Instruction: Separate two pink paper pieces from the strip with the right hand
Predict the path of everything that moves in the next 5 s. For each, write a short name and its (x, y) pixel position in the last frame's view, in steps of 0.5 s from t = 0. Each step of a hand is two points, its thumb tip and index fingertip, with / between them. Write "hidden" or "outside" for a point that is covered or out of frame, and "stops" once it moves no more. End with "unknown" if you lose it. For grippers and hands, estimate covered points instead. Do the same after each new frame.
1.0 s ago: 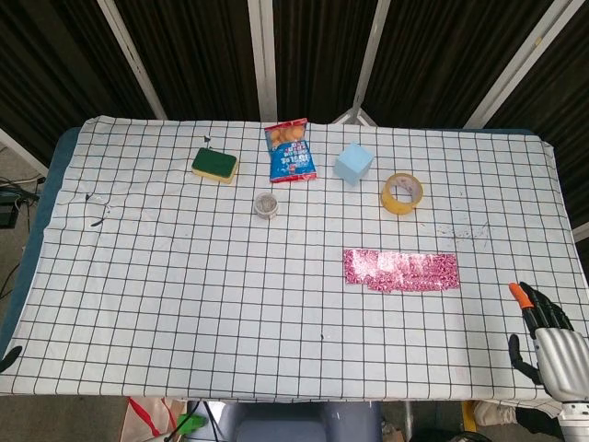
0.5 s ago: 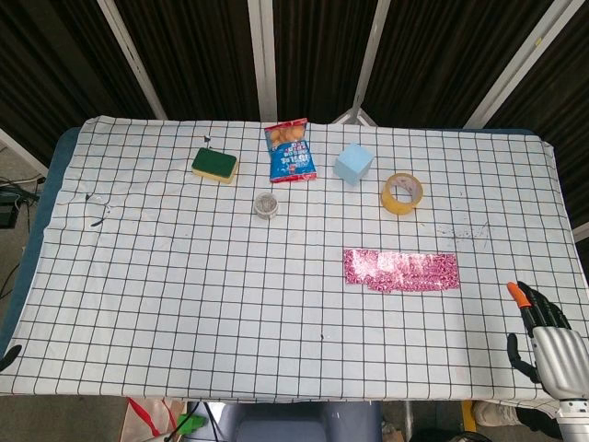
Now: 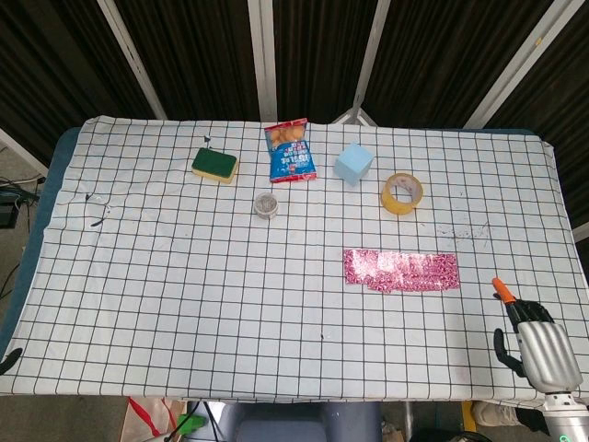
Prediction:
pink patterned paper piece: (356, 267) (356, 267) (356, 267) (356, 267) (356, 267) (356, 267) (354, 267) (344, 272) (324, 279) (319, 283) (318, 285)
right robot hand: (498, 331)/(495, 280) (459, 314)/(449, 267) (416, 304)/(399, 268) (383, 297)/(365, 266) (370, 291)/(353, 262) (368, 291)/(351, 261) (366, 295)/(351, 265) (355, 297)/(341, 269) (336, 303)/(321, 276) (352, 293)/(337, 262) (372, 289)/(357, 258)
left robot hand: (20, 350)/(0, 301) (17, 348)/(0, 299) (15, 346)/(0, 297) (13, 343)/(0, 295) stops

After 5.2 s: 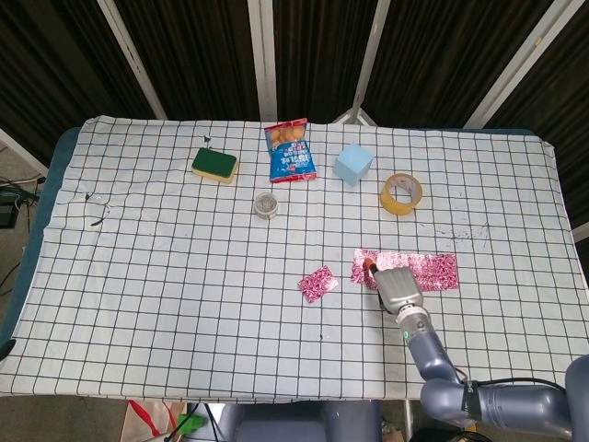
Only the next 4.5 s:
pink patterned paper piece: (365, 266) (365, 268) (361, 276) (357, 289) (356, 294) (355, 295) (355, 293) (353, 308) (354, 317) (357, 321)
right robot hand: (380, 289)/(366, 260) (381, 293)/(367, 265) (379, 301)/(364, 273) (376, 314)/(359, 287) (381, 332)/(360, 304) (380, 332)/(360, 302) (376, 323)/(358, 294) (377, 336)/(356, 309) (380, 340)/(358, 311) (384, 333)/(363, 300)

